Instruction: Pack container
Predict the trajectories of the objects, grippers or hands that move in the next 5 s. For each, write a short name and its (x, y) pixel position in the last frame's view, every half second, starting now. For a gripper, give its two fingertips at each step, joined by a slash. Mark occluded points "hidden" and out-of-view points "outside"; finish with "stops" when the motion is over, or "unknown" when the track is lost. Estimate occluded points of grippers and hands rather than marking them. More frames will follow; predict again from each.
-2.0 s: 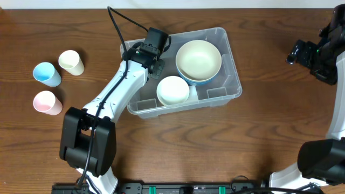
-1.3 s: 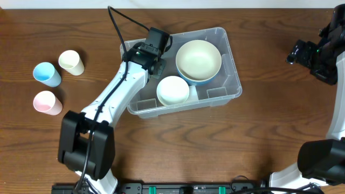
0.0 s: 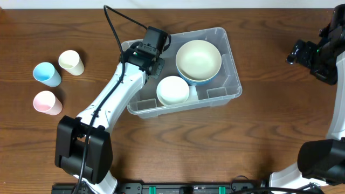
robot's left gripper: (145, 61)/(146, 62) (138, 58)/(152, 65) (134, 56)/(148, 62) (133, 49)/(150, 56) (167, 65)/(173, 68) (194, 84)/(194, 85) (203, 91)/(204, 92) (203, 94)/(203, 95) (203, 98)/(204, 98) (209, 104)/(209, 104) (199, 78)/(209, 87)

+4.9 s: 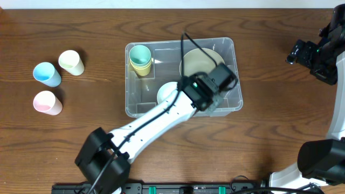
robot's left gripper: (204, 92)/(209, 97) (120, 48)/(142, 53) (59, 41)/(82, 33) (66, 44)/(86, 38) (71, 55)/(89, 52) (72, 60)/(86, 57) (80, 63)/(84, 62) (82, 65)/(83, 65) (89, 32)/(90, 32) (154, 39)/(154, 39) (169, 52)/(169, 52)

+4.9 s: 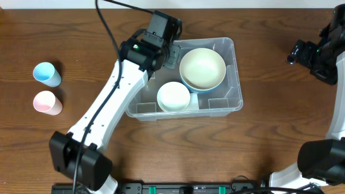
robot's left gripper: (167, 51)/(167, 51) (172, 62)/(173, 62) (174, 70)/(175, 70) (172, 71)/(178, 73) (170, 70)/(176, 73) (163, 52)/(173, 56) (86, 52)/(101, 50) (45, 61)/(60, 52) (41, 66)/(56, 56) (43, 66)/(57, 56) (45, 73)/(58, 64)

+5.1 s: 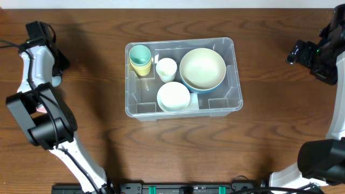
blue cup: (47, 74) (57, 74) hidden (167, 19) hidden hidden hidden hidden hidden (166, 66) (166, 66)
robot's left gripper: (49, 75)/(59, 68) (61, 73)/(62, 72) (71, 41)/(71, 41) (149, 31)/(149, 31) (174, 57)/(175, 57) (171, 61)/(172, 61) (171, 64)/(171, 64) (168, 64)/(175, 67) (165, 62)/(175, 66) (85, 47)/(102, 46) (47, 88)/(68, 76)

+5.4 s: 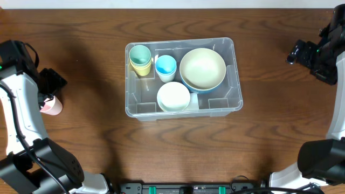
pink cup: (47, 103) (47, 103) (49, 103) (59, 98) (77, 85) (105, 52) (158, 43) (168, 44) hidden (165, 64) (165, 64)
robot's left gripper: (43, 101)/(60, 85) (46, 98)/(62, 83) (53, 100)/(64, 90) (59, 95)/(59, 95) (81, 78)/(81, 77) (106, 52)/(107, 52) (168, 49)/(168, 49) (169, 61)/(169, 61) (161, 59)/(178, 67) (139, 50)/(160, 55) (65, 63)/(95, 56)

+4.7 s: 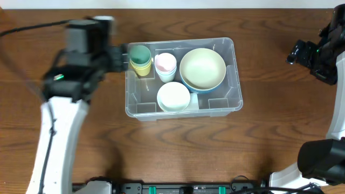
robot's left gripper: (103, 48)/(128, 49) (61, 65)/(91, 56) (62, 69)/(92, 60) (59, 70)/(90, 60) (37, 64)/(74, 53) (69, 78)/(104, 77) (91, 99)/(123, 104) (97, 108)/(126, 110) (92, 109)/(120, 109) stops
robot's right gripper: (289, 61)/(317, 76) (289, 61)/(317, 76) (289, 61)/(317, 76) (289, 61)/(317, 76) (289, 61)/(317, 76) (289, 61)/(317, 76) (289, 61)/(317, 76) (289, 61)/(317, 76) (289, 61)/(317, 76) (289, 61)/(317, 76) (282, 60)/(310, 74)

